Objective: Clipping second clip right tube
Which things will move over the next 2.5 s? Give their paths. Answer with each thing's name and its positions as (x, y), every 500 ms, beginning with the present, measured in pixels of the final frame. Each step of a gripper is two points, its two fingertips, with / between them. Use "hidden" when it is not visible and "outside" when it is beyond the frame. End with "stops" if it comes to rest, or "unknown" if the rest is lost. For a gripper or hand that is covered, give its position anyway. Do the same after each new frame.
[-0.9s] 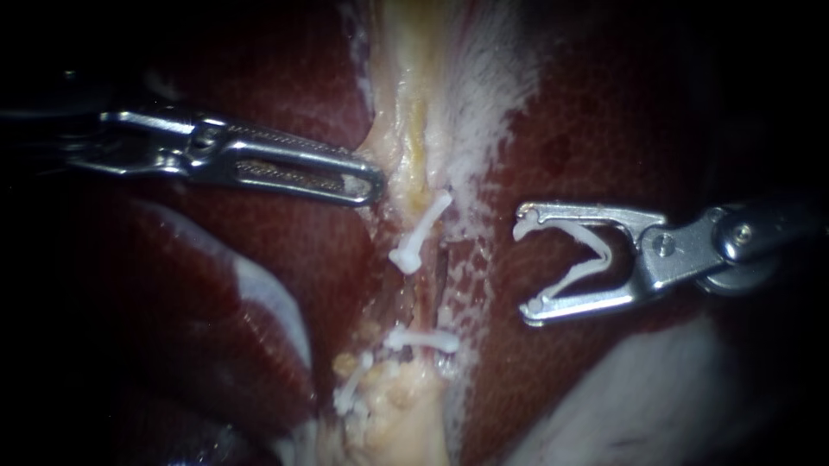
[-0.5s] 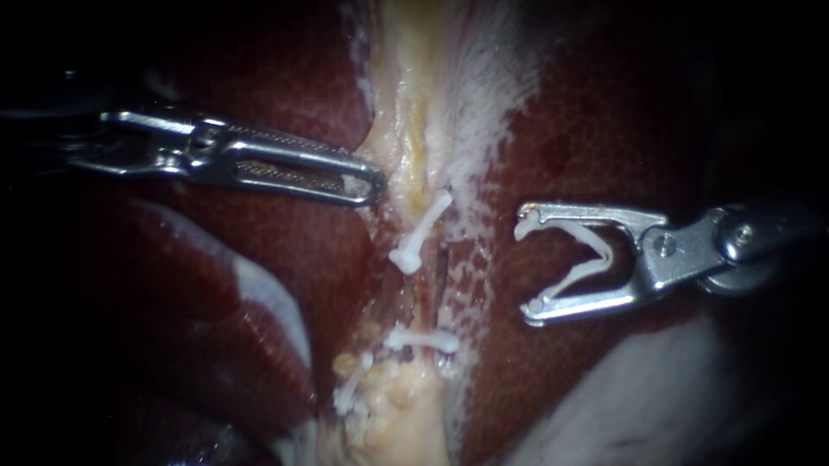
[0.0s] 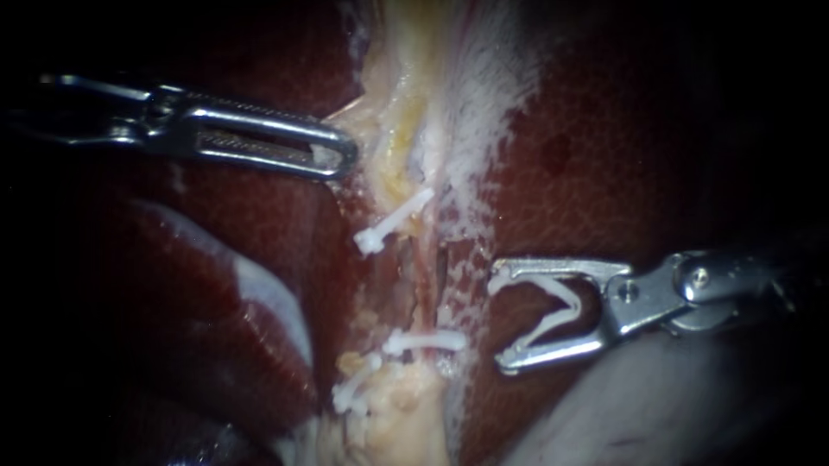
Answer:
white surgical clip: (538, 313) (505, 312) (480, 329) (457, 338) (443, 340) (433, 340)
pale gallbladder neck with clipped duct: (398, 119) (390, 128) (388, 132) stops
left gripper: (354, 159)/(351, 146) (344, 172)/(340, 158) (341, 179)/(337, 165) stops
right gripper: (494, 268)/(500, 365) (465, 274)/(467, 362) (440, 295)/(441, 376) (419, 305)/(419, 384) (406, 314)/(402, 377) (396, 324)/(386, 366)

